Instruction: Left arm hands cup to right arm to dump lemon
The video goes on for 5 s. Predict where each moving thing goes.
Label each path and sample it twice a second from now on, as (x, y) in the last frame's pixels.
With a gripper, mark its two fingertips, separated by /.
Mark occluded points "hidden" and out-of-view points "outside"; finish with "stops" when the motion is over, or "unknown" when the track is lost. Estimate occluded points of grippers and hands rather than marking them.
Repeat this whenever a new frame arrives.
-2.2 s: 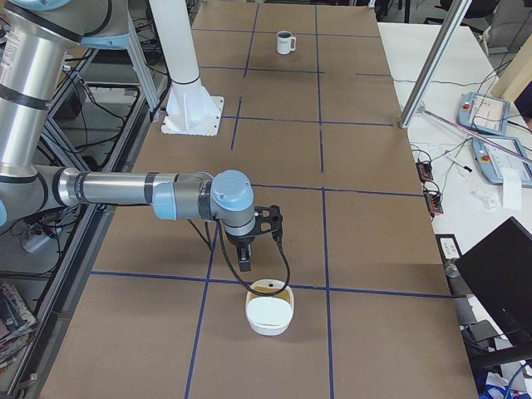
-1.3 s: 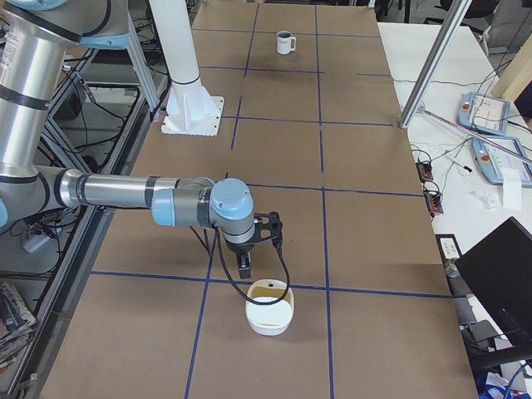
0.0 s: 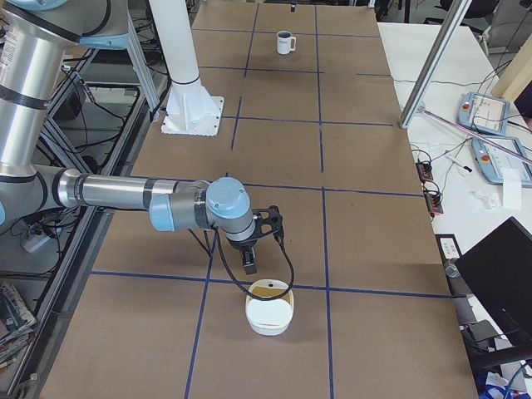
white mug: (285, 42) (285, 42) (287, 43) (291, 46) (296, 49) (297, 58) (300, 66) (305, 73) (301, 78) (294, 82) (286, 85)
robot's left gripper: (294, 6)/(292, 11) (286, 20)/(285, 26) (282, 29)/(281, 37) (282, 36)/(281, 40) (294, 43)/(294, 43) (298, 51)/(298, 52) (295, 60)/(295, 60) (301, 69)/(302, 69) (295, 72)/(295, 73) (287, 75)/(288, 75) (279, 79)/(280, 79)
robot's right gripper: (248, 239)/(253, 268) (248, 237)/(254, 266) (248, 238)/(254, 266) (258, 223)/(266, 249) (284, 183)/(293, 204) (292, 141)/(302, 159) (291, 105)/(301, 121) (279, 81)/(289, 95) (270, 75)/(279, 88) (267, 78)/(275, 89) (264, 78)/(272, 88)

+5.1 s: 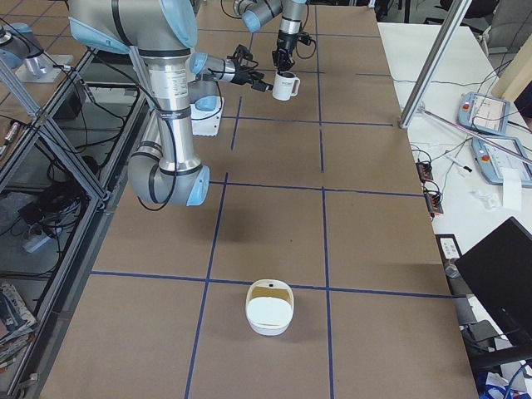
white mug: (285, 86) (282, 83) (279, 81) (275, 79) (274, 78) (274, 79) (275, 80) (279, 89) (285, 102) (295, 118) (305, 135)
robot's left gripper: (278, 79)/(279, 79) (273, 79)/(273, 79) (270, 75)/(271, 75) (268, 73)/(268, 73) (266, 72)/(267, 72) (265, 72)/(266, 72) (261, 66)/(268, 71) (261, 53)/(271, 59) stops
robot's right gripper: (264, 78)/(272, 88) (264, 79)/(273, 88) (265, 80)/(273, 89) (264, 80)/(273, 89) (265, 81)/(273, 90) (265, 81)/(273, 89) (266, 83)/(274, 91) (268, 90)/(275, 98) (282, 106)/(287, 115) (292, 113)/(295, 128) (299, 131)/(300, 151)

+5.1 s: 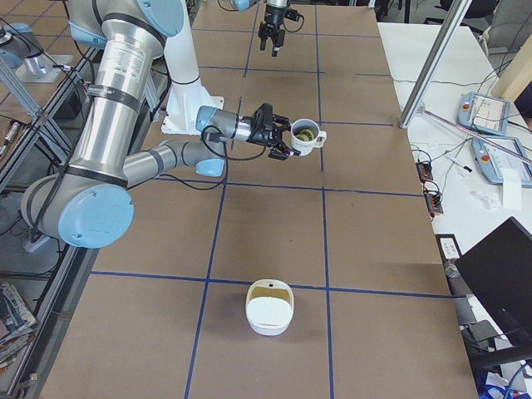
white mug: (306, 137) (299, 186) (292, 234) (280, 252) (272, 265) (273, 266) (271, 270) (273, 265) (289, 242) (305, 219) (314, 189)
yellow-green lemon: (305, 136) (297, 185) (290, 233) hidden hidden hidden hidden hidden hidden hidden hidden
robot's right gripper: (301, 135)/(301, 155) (304, 180)/(303, 204) (290, 217)/(287, 241) (279, 241)/(273, 260) (274, 250)/(267, 259) (277, 254)/(269, 251) (273, 268)/(265, 256) (275, 262)/(266, 251) (296, 233)/(286, 236) (309, 207)/(299, 222) (314, 180)/(310, 202)

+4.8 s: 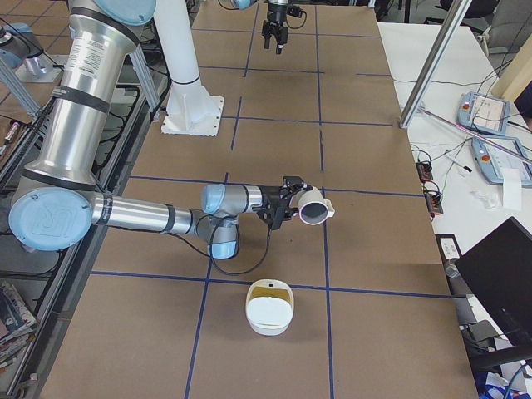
white mug: (313, 206) (314, 166) (314, 126) (309, 110) (301, 101) (295, 94) (294, 92) (293, 88) (292, 82) (286, 56) (288, 51)
robot's left gripper: (267, 50)/(278, 55) (270, 51)/(281, 56) (277, 58)/(288, 64) (285, 64)/(294, 70) (287, 71)/(296, 78) (286, 76)/(294, 84) (288, 83)/(290, 85) (288, 83)/(289, 84) (287, 73)/(288, 73) (282, 48)/(282, 48) (284, 34)/(284, 34)
robot's right gripper: (312, 190)/(305, 210) (321, 163)/(321, 184) (312, 124)/(316, 140) (297, 102)/(301, 113) (291, 98)/(296, 107) (290, 97)/(295, 105) (290, 96)/(295, 104) (289, 94)/(294, 103) (288, 101)/(294, 110) (292, 110)/(298, 119) (311, 124)/(319, 135)

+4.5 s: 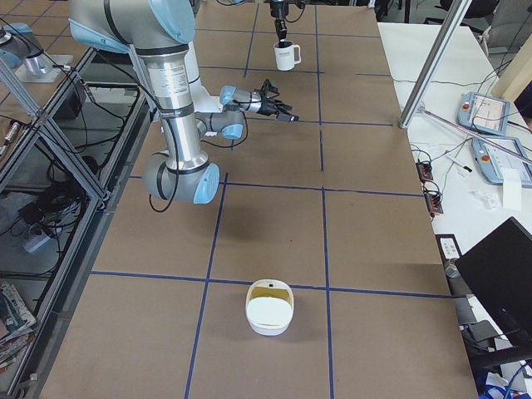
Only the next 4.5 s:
white mug: (286, 56) (288, 51) (290, 46) stops
robot's left gripper: (282, 48)/(282, 48) (284, 34)/(284, 34) (286, 28)/(286, 29) (290, 32)/(290, 33) (287, 35)/(287, 36) (291, 23)/(292, 28) (298, 0)/(297, 7) outside stops
robot's right gripper: (292, 110)/(298, 119) (311, 124)/(319, 135) (325, 153)/(336, 169) (314, 189)/(325, 210) (301, 197)/(311, 220) (292, 205)/(300, 230) (266, 225)/(273, 251) (250, 224)/(254, 251) (243, 227)/(248, 255) (243, 231)/(248, 258)

